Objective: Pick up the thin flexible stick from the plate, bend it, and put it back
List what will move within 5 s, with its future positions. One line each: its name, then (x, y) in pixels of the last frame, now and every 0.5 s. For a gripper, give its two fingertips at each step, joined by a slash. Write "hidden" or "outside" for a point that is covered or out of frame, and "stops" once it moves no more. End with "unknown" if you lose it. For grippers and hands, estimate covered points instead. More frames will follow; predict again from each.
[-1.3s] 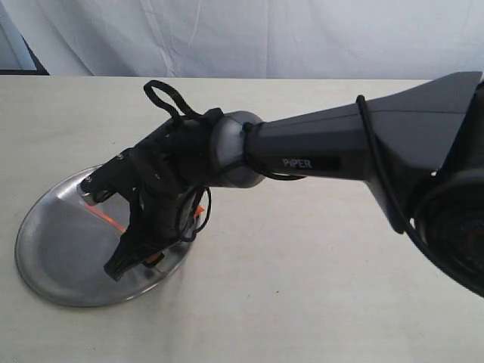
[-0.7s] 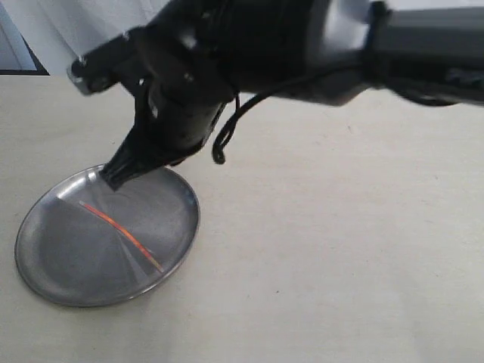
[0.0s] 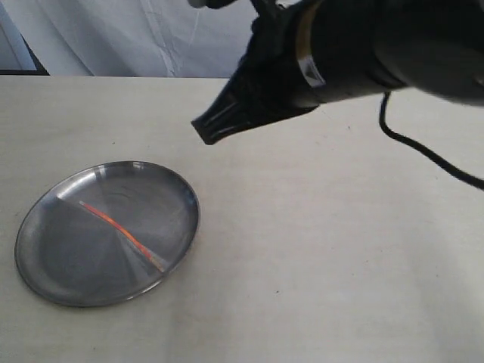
robot's left gripper: outside outside (2, 218)/(3, 218) stops
robot's right gripper: (249, 88)/(250, 88) (264, 136)/(265, 135) (282, 135)/(283, 135) (440, 192)/(440, 192) outside outside outside outside stops

